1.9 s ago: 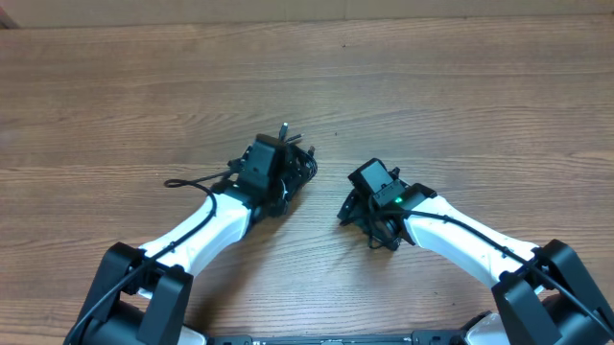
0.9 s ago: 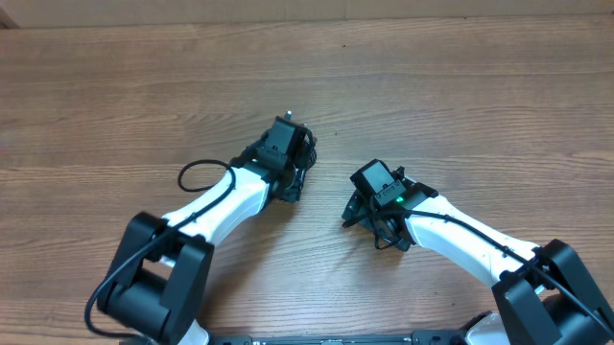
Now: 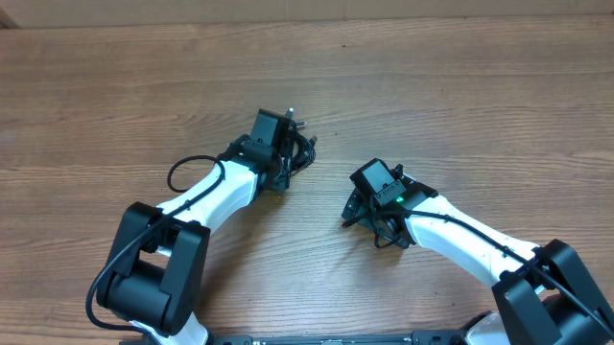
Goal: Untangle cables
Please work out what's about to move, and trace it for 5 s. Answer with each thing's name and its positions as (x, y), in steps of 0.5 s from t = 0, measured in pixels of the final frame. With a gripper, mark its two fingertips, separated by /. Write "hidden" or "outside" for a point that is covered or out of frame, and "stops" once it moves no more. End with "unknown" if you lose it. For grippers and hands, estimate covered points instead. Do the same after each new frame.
black cable bundle: (295, 151) (293, 157) (292, 163) (291, 169) (302, 174) (306, 177) (307, 172) (310, 177) (302, 174) (292, 167) (279, 166)
robot's left gripper: (280, 170)/(282, 147) (282, 167)/(283, 157) (277, 166)/(277, 165) (274, 179)/(275, 178) (286, 183)/(287, 183) (291, 186)/(291, 185) (300, 175)/(301, 175) (303, 172)/(303, 172) (305, 148)/(305, 147) (284, 134)/(284, 134) (264, 151)/(266, 133)
robot's right gripper: (354, 210)/(392, 230) (354, 210)/(392, 230) (335, 205)/(373, 219) (306, 201)/(322, 203) (315, 194)/(327, 197) (320, 199)/(326, 201) (323, 197)/(327, 198) (321, 194)/(326, 196) (320, 198)/(325, 200) (316, 218)/(321, 220) (311, 221)/(321, 225)

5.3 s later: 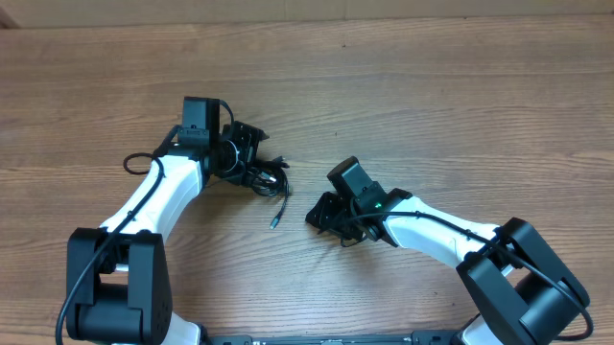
black cable bundle: (270, 180) (272, 175) (279, 176) (290, 181) (302, 184) (300, 180) (294, 198) (295, 199) (296, 200) (297, 199) (291, 180)
robot's left gripper: (256, 165)/(263, 136) (260, 161)/(260, 161) (272, 166)/(272, 166) (284, 171)/(284, 170) (298, 149)/(299, 149) (285, 130)/(285, 128) (253, 184)/(272, 154) (268, 223)/(293, 198) (271, 218)/(290, 199) (286, 210)/(286, 210) (275, 163)/(275, 163)
robot's right gripper: (310, 219)/(323, 224) (300, 213)/(315, 218) (290, 186)/(305, 197) (300, 183)/(314, 197) (307, 209)/(322, 222) (315, 214)/(330, 226) (315, 221)/(330, 233) (314, 221)/(330, 233) (314, 221)/(330, 233) (315, 221)/(331, 233) (319, 236)/(334, 248)

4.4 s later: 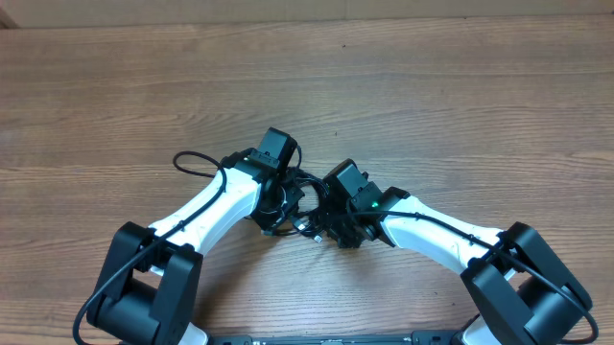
black cable bundle: (297, 201) (292, 183) (289, 174) (295, 198) (294, 199) (291, 200) (289, 201) (290, 191) (300, 186) (313, 188) (317, 190)
robot's left gripper: (286, 211)/(287, 211) (278, 170)/(279, 170) (268, 183)/(268, 182) (247, 216)/(285, 198) (252, 192)/(278, 178) (255, 179)/(271, 170) (267, 178)/(267, 178) (275, 157)/(275, 157) (298, 166)/(299, 166) (318, 172)/(319, 172) (294, 142)/(294, 141)
robot's right gripper: (315, 221)/(330, 233) (318, 233)/(333, 244) (314, 238)/(330, 249) (311, 237)/(330, 248) (310, 237)/(329, 247) (307, 234)/(328, 244) (309, 234)/(327, 244) (330, 238)/(345, 242) (320, 194)/(345, 191) (336, 191)/(341, 191) (352, 202)/(355, 203)

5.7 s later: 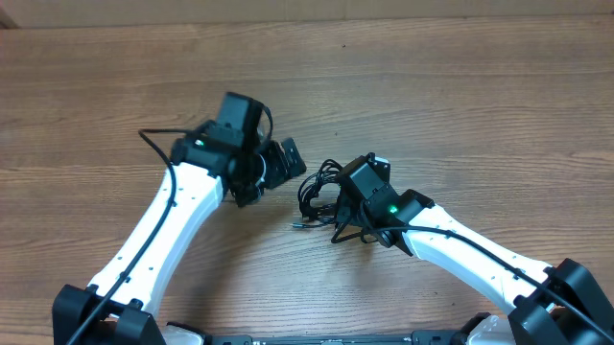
black cable bundle: (323, 193) (324, 191) (326, 186) (327, 185) (328, 185) (333, 189) (348, 201) (355, 212) (349, 216) (343, 220) (338, 224)
robot's left gripper: (264, 190)/(303, 168) (244, 205)/(285, 183) (258, 186)/(282, 172) (287, 190)/(304, 183) (294, 188)/(299, 185) (306, 190)/(306, 190) (328, 197)/(329, 197) (335, 205)/(335, 205) (337, 206)/(337, 207) (335, 205)/(335, 205) (305, 184)/(308, 184)
robot's right gripper: (346, 204)/(351, 205) (331, 202)/(359, 208) (339, 196)/(373, 203) (353, 205)/(388, 212) (354, 205)/(389, 211) (354, 204)/(390, 211) (351, 198)/(387, 206) (379, 178)/(406, 196) (359, 178)/(381, 193) (369, 197)/(369, 197) (344, 212)/(344, 212)

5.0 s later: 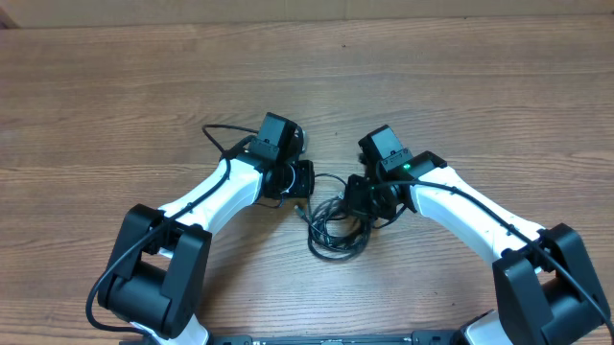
black cable bundle: (338, 224) (328, 209) (329, 193) (329, 193) (329, 193) (329, 193) (329, 193) (329, 193) (325, 196) (320, 199) (318, 197)
robot's left gripper: (305, 184)/(308, 184) (283, 186)/(283, 186) (269, 190)/(277, 185) (254, 199)/(290, 177) (250, 200)/(285, 175) (271, 196)/(292, 184) (281, 193)/(298, 186) (281, 188)/(299, 182) (285, 187)/(285, 187) stops
robot's right gripper: (344, 212)/(344, 212) (342, 194)/(342, 194) (375, 180)/(384, 185) (369, 179)/(402, 195) (373, 177)/(407, 191) stops

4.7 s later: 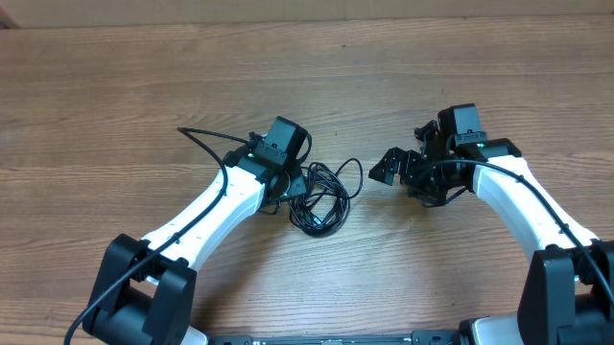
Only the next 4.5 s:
black cable bundle: (319, 198) (317, 196) (311, 188) (309, 177) (323, 172) (336, 180) (350, 182) (361, 177) stops
robot's left gripper: (283, 186)/(283, 186) (282, 185)/(283, 185) (288, 165)/(288, 165) (304, 151)/(305, 150) (323, 151)/(324, 151) (323, 145)/(323, 145) (260, 124)/(260, 124) (240, 138)/(258, 134) (307, 173)/(329, 173) (303, 209)/(324, 215)
robot's right gripper: (373, 176)/(407, 190) (373, 176)/(407, 190) (371, 166)/(405, 179) (353, 157)/(372, 168) (321, 163)/(343, 178) (325, 170)/(334, 177) (346, 181)/(346, 181) (353, 174)/(354, 174) stops

